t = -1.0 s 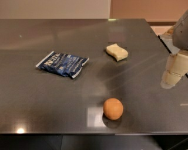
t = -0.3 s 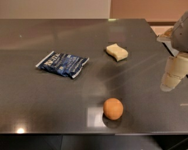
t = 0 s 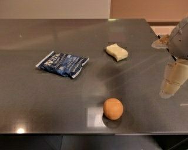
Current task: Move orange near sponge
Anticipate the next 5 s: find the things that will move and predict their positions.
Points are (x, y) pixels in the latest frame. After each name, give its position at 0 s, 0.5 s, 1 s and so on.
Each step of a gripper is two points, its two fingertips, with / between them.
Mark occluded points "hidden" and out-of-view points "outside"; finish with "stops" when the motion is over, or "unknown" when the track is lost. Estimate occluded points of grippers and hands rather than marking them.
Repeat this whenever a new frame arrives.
orange: (113, 109) (113, 109) (113, 109) (113, 109) (113, 109) (113, 109) (113, 110) (113, 100) (116, 83) (120, 66) (122, 56)
robot gripper: (152, 45)/(163, 97) (139, 58)/(154, 111) (128, 67)/(144, 120) (121, 74)/(136, 127) (116, 80)/(130, 130) (112, 88)/(123, 128) (109, 98)/(114, 120) (109, 90)/(114, 111) (114, 73)/(116, 93) (118, 58)/(118, 75) (121, 50)/(120, 64)

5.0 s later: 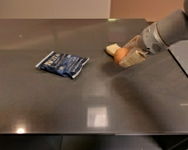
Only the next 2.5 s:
orange: (122, 56) (124, 54) (126, 55) (127, 56) (129, 57) (129, 58)
robot gripper: (121, 50)/(120, 64) (123, 49)/(121, 62) (125, 49)/(122, 62) (126, 51)/(124, 62) (127, 52)/(125, 64) (128, 53)/(126, 65)

